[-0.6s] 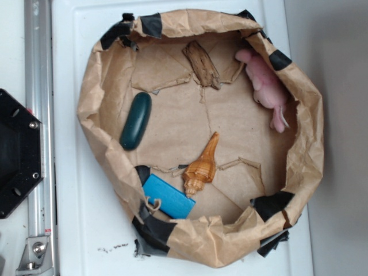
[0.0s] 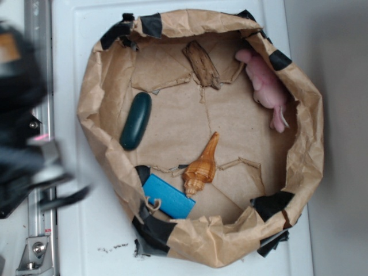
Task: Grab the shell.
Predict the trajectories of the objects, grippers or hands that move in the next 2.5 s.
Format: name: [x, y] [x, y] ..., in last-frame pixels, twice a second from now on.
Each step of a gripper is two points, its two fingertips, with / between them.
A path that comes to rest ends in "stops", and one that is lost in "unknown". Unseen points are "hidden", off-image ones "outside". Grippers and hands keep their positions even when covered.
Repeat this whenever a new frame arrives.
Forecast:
orange spiral shell: [201, 167] [201, 167] [201, 167] hidden [202, 167] [205, 159]
black robot gripper: [17, 109]/[49, 155] [143, 102]/[183, 148] [156, 145]/[187, 184] [173, 162]/[200, 199] [183, 165]/[207, 197] [187, 158]/[205, 183]

